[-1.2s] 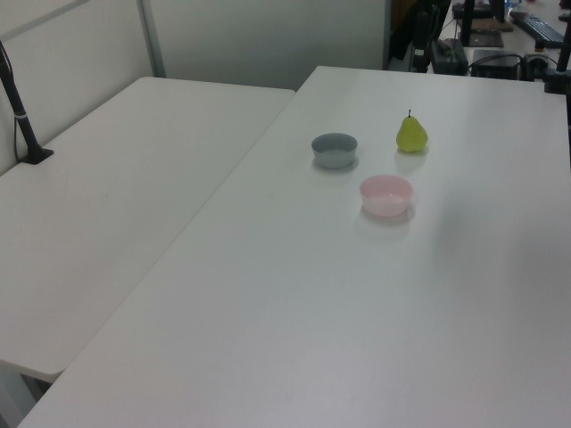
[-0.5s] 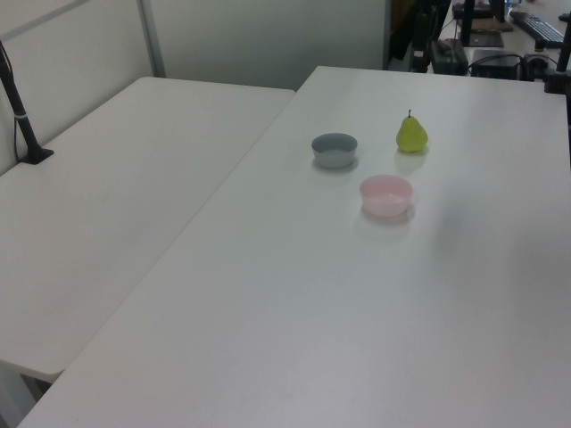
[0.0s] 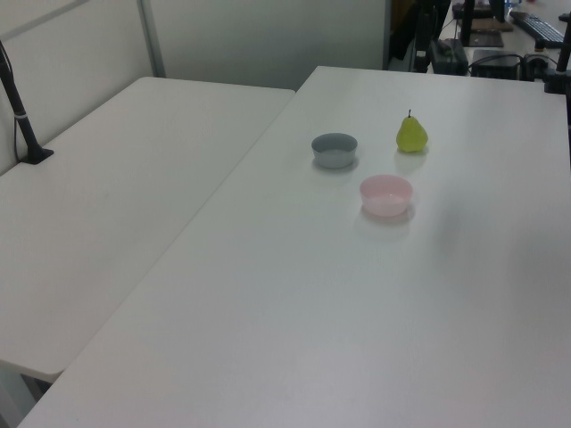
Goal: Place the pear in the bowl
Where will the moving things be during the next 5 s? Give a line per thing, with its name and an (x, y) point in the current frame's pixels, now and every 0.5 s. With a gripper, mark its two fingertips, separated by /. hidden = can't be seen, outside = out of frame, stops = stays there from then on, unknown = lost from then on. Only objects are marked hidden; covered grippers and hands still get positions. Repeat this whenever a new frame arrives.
green pear: (411, 136) (411, 136) (411, 136) (411, 136) (411, 136) (411, 136) (411, 136) (411, 126) (419, 94) (426, 62) (419, 61)
gripper: (423, 55)/(419, 68) (427, 50)/(435, 64) (443, 38)/(452, 52) (449, 47)/(455, 61) (433, 91)/(433, 107) (419, 114)/(416, 132) (415, 134)/(412, 146) (414, 126)/(411, 139) (421, 91)/(419, 101) (430, 63)/(428, 70) (424, 60)/(420, 68)

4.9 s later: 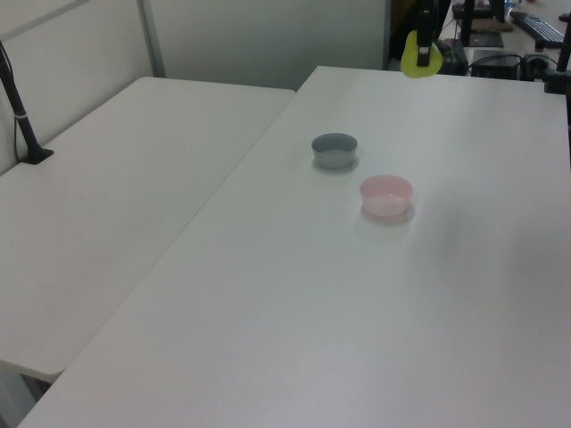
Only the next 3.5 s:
green pear: (421, 56) (403, 99) (397, 144) (389, 173) (387, 187) stops
gripper: (425, 58)/(422, 66) (408, 98)/(405, 109) (402, 142)/(400, 155) (392, 171)/(389, 186) (391, 182)/(388, 198) (386, 165)/(380, 185) (399, 117)/(391, 136) (430, 65)/(420, 80)

